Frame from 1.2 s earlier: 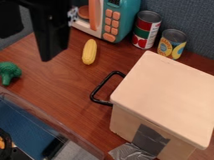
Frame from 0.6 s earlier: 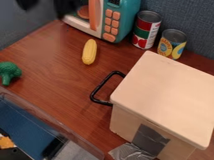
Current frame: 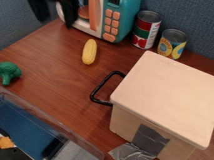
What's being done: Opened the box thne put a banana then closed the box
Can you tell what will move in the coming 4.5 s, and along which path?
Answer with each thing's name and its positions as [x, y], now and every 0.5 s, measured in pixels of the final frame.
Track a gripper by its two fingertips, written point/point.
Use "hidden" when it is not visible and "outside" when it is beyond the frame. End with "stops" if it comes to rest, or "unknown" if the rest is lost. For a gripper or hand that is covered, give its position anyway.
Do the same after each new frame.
wooden drawer with red front and black handle: [146, 103] [146, 103] [146, 103] [146, 103] [146, 103] [127, 93] [108, 83] [107, 82] [106, 82] [105, 81]
black robot gripper: [43, 21]/[70, 26] [65, 49]/[88, 58] [79, 71]/[101, 80] [85, 80]/[107, 89] [92, 88]/[110, 97] [76, 80]/[88, 86] [60, 72]/[66, 74] [56, 63]/[64, 66] [52, 53]/[62, 58] [49, 45]/[61, 51]

